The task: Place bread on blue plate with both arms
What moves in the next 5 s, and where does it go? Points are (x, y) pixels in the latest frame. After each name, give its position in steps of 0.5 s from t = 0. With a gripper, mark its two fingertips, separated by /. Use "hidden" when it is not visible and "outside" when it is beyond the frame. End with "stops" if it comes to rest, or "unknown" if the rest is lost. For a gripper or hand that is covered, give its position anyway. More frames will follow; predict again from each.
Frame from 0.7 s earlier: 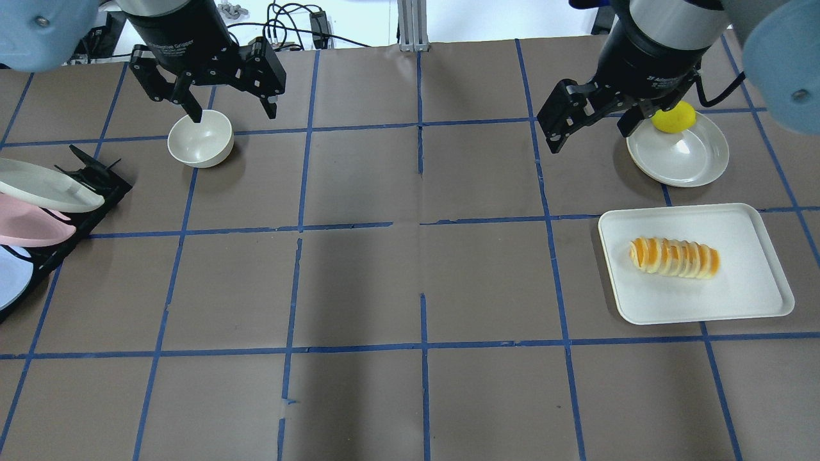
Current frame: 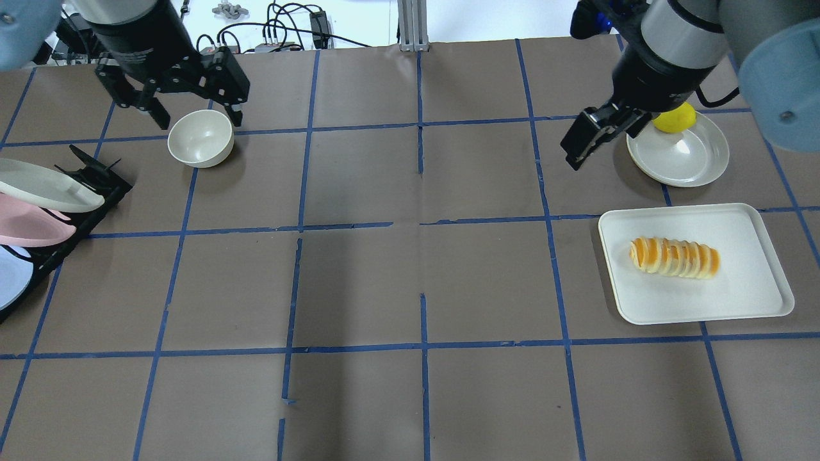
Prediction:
striped bread loaf: (675, 257) (675, 257) (675, 257) (679, 256) (686, 254) (703, 239) (720, 220) (678, 203) (664, 201) stops
robot's left gripper: (167, 126)/(234, 123) (56, 142)/(120, 138) outside/(3, 177) outside outside outside outside outside outside outside outside
robot's right gripper: (574, 164)/(627, 136) (677, 219)/(692, 174) (670, 248)/(680, 207) (654, 274)/(667, 236) (667, 259)/(674, 246) (691, 240)/(694, 235) (703, 218)/(706, 213) (651, 198)/(656, 194) (641, 198)/(646, 193) stops

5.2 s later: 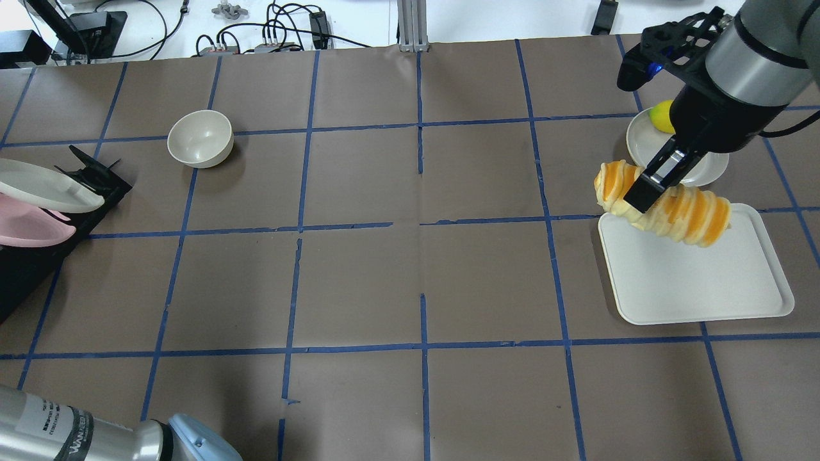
striped bread loaf: (662, 205) (661, 205) (661, 205) (659, 206) (650, 209) (617, 209) (532, 200) (449, 193) (433, 197) stops
blue plate: hidden (0, 282) (112, 233) (282, 199) (358, 201) (411, 205) (419, 213) stops
robot's left gripper: outside outside (63, 212)/(66, 212) (235, 186)/(239, 186) (330, 188)/(333, 187) (369, 200)/(373, 199) (325, 181)/(361, 176) (245, 153)/(297, 153) (211, 138)/(271, 141) (189, 142)/(253, 147) (182, 143)/(248, 148)
robot's right gripper: (639, 200)/(644, 196) (639, 201)/(643, 196) (638, 202)/(643, 197) (637, 203)/(641, 199) (634, 205)/(639, 200) (609, 206)/(614, 202) (514, 198)/(518, 195) (434, 182)/(439, 179) (418, 189)/(435, 178) (444, 177)/(484, 150) (569, 173)/(624, 144)

